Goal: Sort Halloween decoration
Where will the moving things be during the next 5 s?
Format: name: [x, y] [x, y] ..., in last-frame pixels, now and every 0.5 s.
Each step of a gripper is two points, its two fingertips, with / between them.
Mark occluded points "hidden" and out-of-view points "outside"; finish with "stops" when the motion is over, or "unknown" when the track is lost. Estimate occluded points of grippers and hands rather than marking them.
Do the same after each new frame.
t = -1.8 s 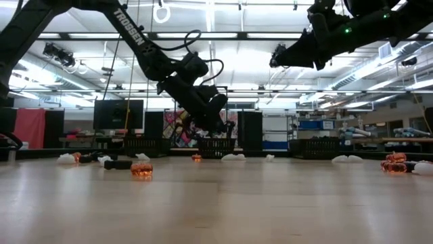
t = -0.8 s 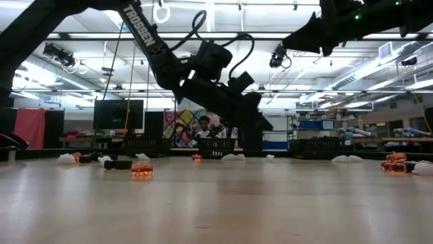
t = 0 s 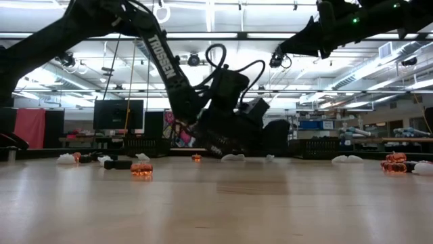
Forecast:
small white ghost: [270, 158] hidden [272, 161] hidden hidden hidden hidden hidden [206, 127] hidden hidden
small white ghost: [229, 157] [229, 157] [229, 157] [210, 157] [206, 157] stops
black plastic basket: [216, 148] [215, 148] [208, 148] stops
robot's left gripper: [277, 150]/[289, 150] [279, 154]/[290, 157] [278, 154]/[290, 156] [279, 163]/[290, 166] [284, 170]/[287, 171] [274, 158]/[275, 159] [258, 141]/[259, 142] [231, 113]/[233, 114] [217, 123]/[221, 121] [239, 113]/[242, 114] [233, 136]/[233, 138]

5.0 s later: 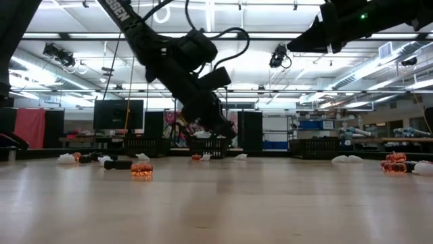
robot's left gripper: [233, 136]/[233, 138] [204, 139]/[207, 140] [187, 137]/[191, 138] [192, 151]/[198, 152] [197, 160]/[204, 162] [199, 164]/[203, 166] [200, 160]/[203, 161] [204, 141]/[206, 141] [184, 113]/[186, 113] [149, 128]/[153, 129] [142, 136]/[150, 137]
robot's right gripper: [287, 48]/[290, 50] [286, 45]/[288, 48] [282, 48]/[285, 51] [279, 46]/[282, 48] stops

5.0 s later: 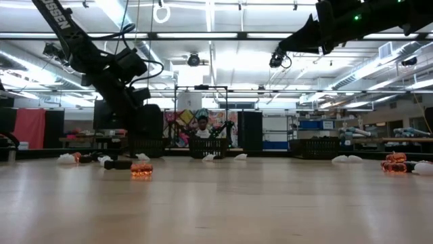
robot's left gripper: [142, 136]/[150, 137] [144, 138]/[151, 139] [148, 141]/[147, 145] [155, 138]/[148, 145] [154, 129]/[154, 135] [153, 144]/[153, 148] [158, 142]/[158, 147] [159, 140]/[157, 147] [168, 129]/[164, 136] [160, 121]/[162, 125] [158, 134]/[159, 136]

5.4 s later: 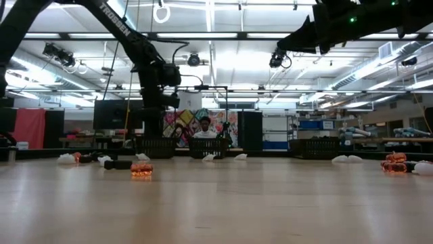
robot's left gripper: [158, 137]/[155, 139] [156, 147]/[150, 151] [165, 145]/[157, 149] [166, 143]/[159, 147] [163, 132]/[158, 137] [178, 100]/[177, 99] [167, 115]/[161, 111] [172, 120]/[167, 117] [161, 100]/[157, 98] [156, 95]/[153, 92] [155, 99]/[151, 97]
robot's right gripper: [277, 46]/[279, 48] [277, 46]/[279, 48] [277, 47]/[279, 49] [277, 47]/[279, 49] [277, 47]/[279, 49] [278, 51]/[280, 54] [256, 76]/[258, 79] [220, 89]/[223, 93] [200, 109]/[204, 111] [198, 131]/[205, 133] [197, 152]/[205, 152]

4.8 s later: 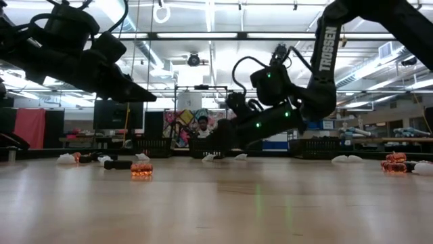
small white ghost: [209, 157] hidden hidden [198, 134] hidden hidden hidden hidden hidden hidden hidden
small white ghost: [241, 157] [255, 157] [255, 157] [255, 157] [255, 157] [255, 157] [255, 157] hidden hidden hidden hidden
robot's right gripper: [199, 146]/[207, 146] [198, 160]/[204, 160] [200, 161]/[201, 161] [193, 117]/[195, 117] [194, 117]/[198, 118] [200, 110]/[206, 111] [232, 127]/[238, 129] [237, 152]/[248, 153] [242, 161]/[250, 161] [243, 159]/[245, 160] [226, 130]/[228, 131]

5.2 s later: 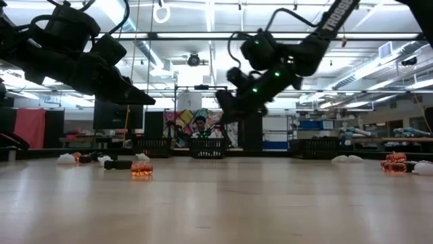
robot's left gripper: [153, 102]/[150, 100] [153, 102]/[150, 100] [151, 107]/[147, 105] [150, 109]/[146, 107] [153, 104]/[148, 104] [157, 92]/[153, 91] [156, 95]/[152, 95] [156, 96]/[152, 96] [156, 96]/[152, 96] [156, 96]/[152, 96] [154, 104]/[151, 105]
robot's right gripper: [218, 123]/[221, 123] [203, 127]/[206, 128] [194, 110]/[199, 111] [232, 123]/[237, 124] [293, 124]/[290, 128] [381, 124]/[374, 129] [411, 145]/[396, 146] [407, 159]/[395, 160] [403, 161]/[396, 161] [395, 152]/[389, 152] [344, 133]/[341, 135]

